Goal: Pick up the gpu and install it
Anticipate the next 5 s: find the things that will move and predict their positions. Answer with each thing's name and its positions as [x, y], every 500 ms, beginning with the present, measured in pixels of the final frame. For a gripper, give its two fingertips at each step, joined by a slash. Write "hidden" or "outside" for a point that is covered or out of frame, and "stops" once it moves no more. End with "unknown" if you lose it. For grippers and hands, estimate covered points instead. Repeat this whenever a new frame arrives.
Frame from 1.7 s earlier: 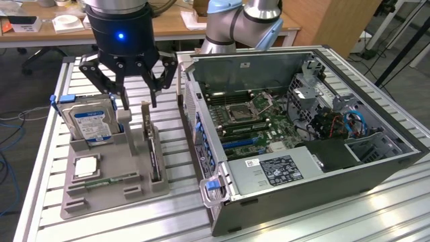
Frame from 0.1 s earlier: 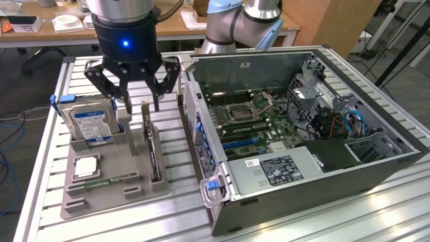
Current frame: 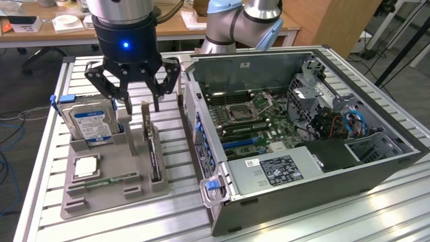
gripper: [156, 109]/[132, 111] [156, 111]/[132, 113] [156, 112]/[132, 114] [156, 114]/[133, 116] [157, 115]/[133, 117] [157, 115]/[133, 118] [157, 115]/[133, 118] [157, 117]/[133, 119] [157, 118]/[134, 120] [157, 120]/[134, 122] [157, 122]/[135, 124]

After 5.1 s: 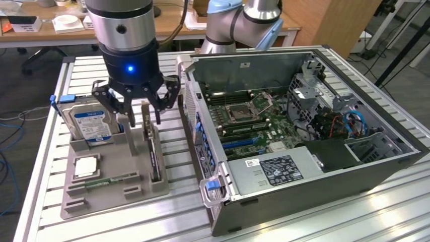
gripper: [158, 122]/[135, 124] [158, 124]/[135, 126] [158, 126]/[135, 128] [158, 127]/[136, 130] [158, 127]/[136, 130] [158, 128]/[136, 130] [158, 129]/[136, 131] [159, 130]/[136, 132] stops

